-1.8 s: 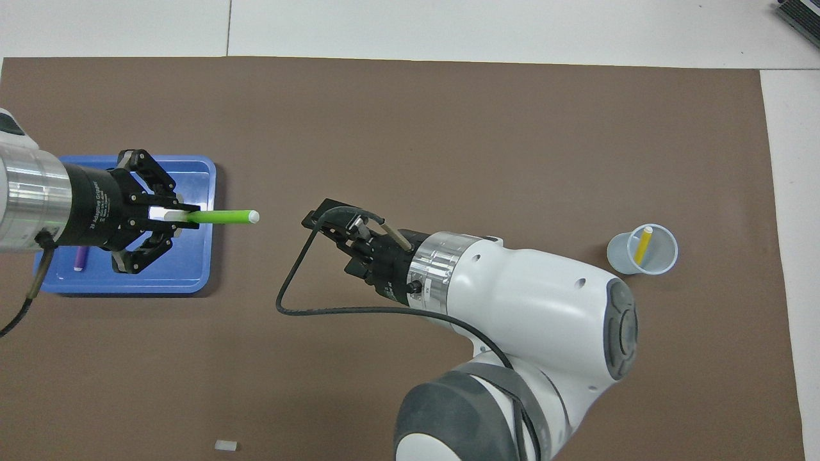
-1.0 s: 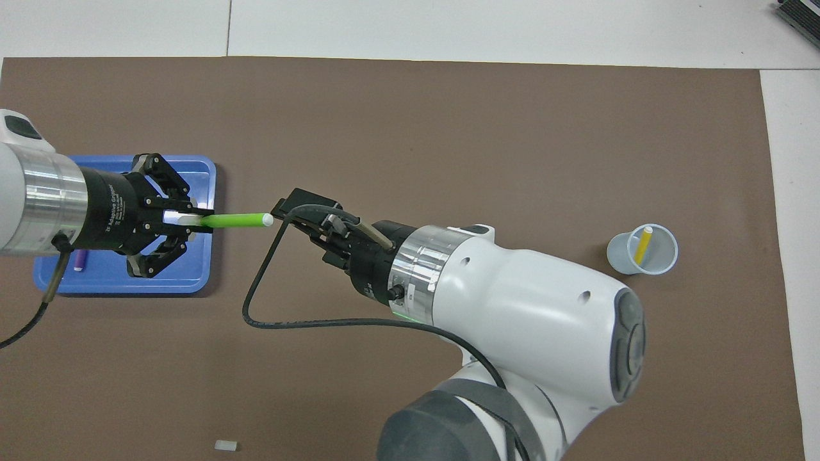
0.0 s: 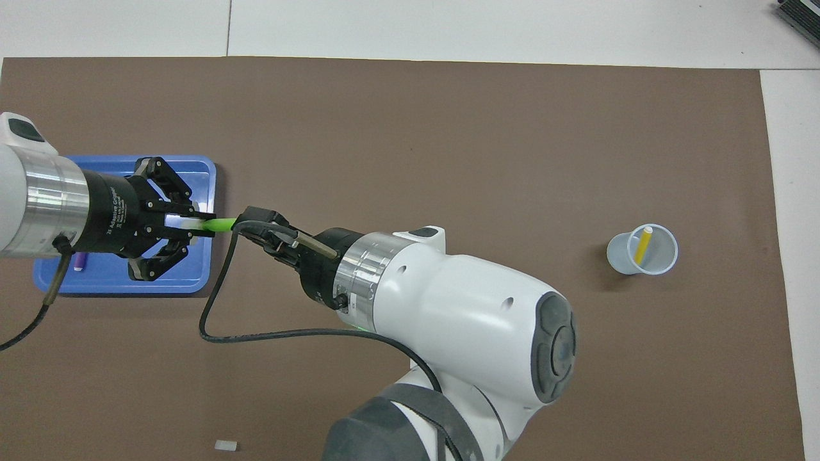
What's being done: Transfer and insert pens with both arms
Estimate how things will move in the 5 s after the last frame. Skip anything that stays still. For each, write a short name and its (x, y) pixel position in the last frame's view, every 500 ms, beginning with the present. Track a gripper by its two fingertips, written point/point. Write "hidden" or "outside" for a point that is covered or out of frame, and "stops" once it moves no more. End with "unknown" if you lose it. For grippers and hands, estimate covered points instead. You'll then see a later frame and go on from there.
green pen: (228, 224) (229, 225) (230, 225) (231, 226) (232, 227) (232, 227) (233, 225) (234, 223) (304, 238) (444, 247) hidden
robot's left gripper: (208, 218)/(207, 230) (207, 218)/(206, 231) (209, 218)/(208, 231) (209, 219)/(209, 231) (209, 219)/(209, 232) (211, 220)/(210, 233) (205, 198)/(204, 254) (203, 190)/(196, 261) (178, 235)/(134, 288) (136, 272)/(76, 293) (93, 277)/(35, 285)
robot's right gripper: (278, 248)/(238, 222) (272, 228)/(243, 208) (269, 228)/(241, 209) (263, 226)/(245, 213) (261, 224)/(247, 214) (258, 222)/(247, 214) (261, 220)/(250, 212) (262, 218)/(251, 211) (315, 227)/(303, 222) (469, 228)/(459, 230) (627, 230)/(618, 238)

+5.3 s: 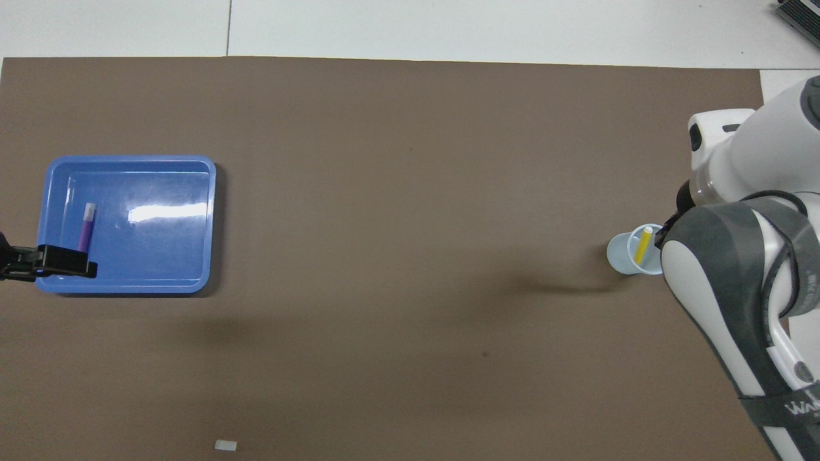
green pen: hidden hidden (653, 254) hidden hidden (637, 259) hidden hidden hidden hidden hidden
robot's left gripper: (89, 271)/(32, 275) (78, 253)/(24, 254) (83, 240)/(31, 238) (94, 229)/(45, 225) (94, 222)/(47, 218) (103, 219)/(62, 215) (103, 220)/(66, 217) (98, 225)/(65, 223) (88, 223)/(80, 222) (88, 224)/(80, 224) (81, 222)/(72, 222)
robot's right gripper: (672, 226)/(664, 235) (674, 224)/(667, 233) (674, 226)/(667, 234) (686, 215)/(658, 245) (663, 214)/(624, 246) (590, 228)/(545, 236) (539, 236)/(493, 225) (509, 232)/(468, 205) (491, 229)/(454, 194) (460, 228)/(428, 185) (459, 228)/(427, 183)

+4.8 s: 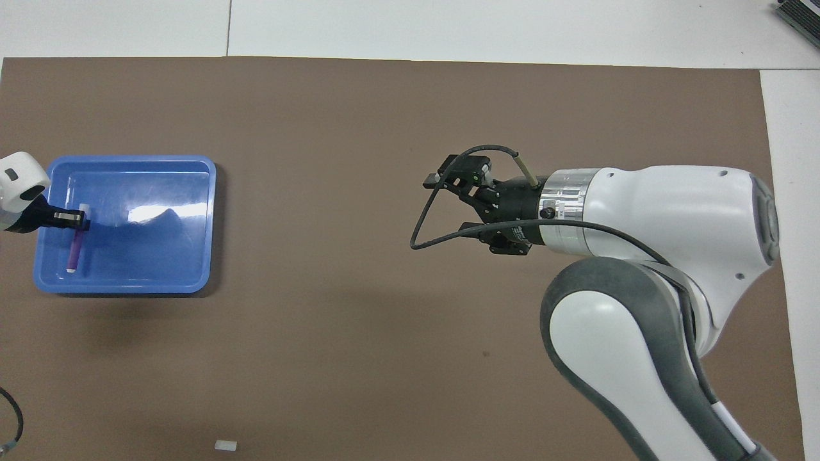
purple pen: (78, 238) (77, 236) (85, 231) (88, 216) (102, 200) (132, 196) (163, 210) (193, 224) (207, 242) (209, 253) (208, 253)
robot's left gripper: (82, 224)/(74, 223) (80, 220)/(71, 222) (82, 207)/(75, 214) (73, 198)/(69, 208) (94, 189)/(93, 201) (125, 189)/(126, 201) (153, 210)/(154, 223) (185, 224)/(185, 237) (193, 242)/(193, 255) stops
robot's right gripper: (459, 228)/(427, 183) (459, 228)/(427, 183) (459, 228)/(428, 184) (449, 231)/(416, 187) (438, 234)/(404, 190) (390, 246)/(351, 207) (360, 249)/(317, 212) (322, 237)/(273, 196) (282, 247)/(229, 212) (263, 260)/(206, 226) (241, 246)/(221, 233)

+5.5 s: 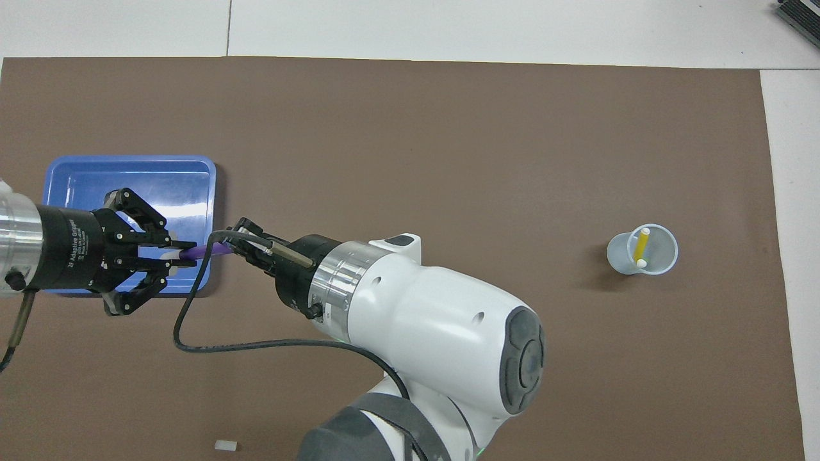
purple pen: (205, 251) (205, 251) (206, 250) (242, 257) (366, 259) (461, 261) hidden hidden (650, 257) stops
robot's left gripper: (189, 247)/(189, 260) (189, 247)/(189, 260) (190, 235)/(191, 275) (182, 222)/(183, 289) (191, 243)/(172, 307) (171, 288)/(122, 326) (129, 307)/(69, 319) (84, 315)/(21, 303) (61, 300)/outside (45, 292)/outside (55, 273)/outside
robot's right gripper: (237, 244)/(227, 237) (238, 244)/(227, 237) (238, 243)/(228, 236) (261, 251)/(250, 246) (387, 251)/(376, 250) (575, 221)/(566, 226) (647, 210)/(640, 218) (665, 210)/(658, 218) (673, 206)/(651, 232) (733, 192)/(687, 237) (770, 249)/(704, 278)

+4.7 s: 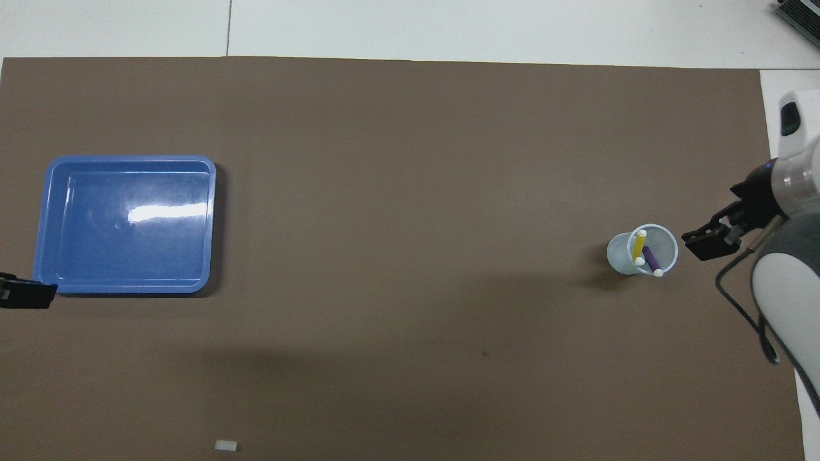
robot's left gripper: (45, 289)/outside (62, 261)/outside (64, 232)/outside (67, 226)/outside (69, 216)/outside (54, 220)/outside (64, 220)/outside (73, 224)/outside (85, 223)/(7, 228) stops
robot's right gripper: (763, 205)/(709, 249) (752, 259)/(683, 284) (742, 247)/(674, 262) (750, 246)/(679, 256) (772, 239)/(698, 245) (767, 238)/(693, 244) stops

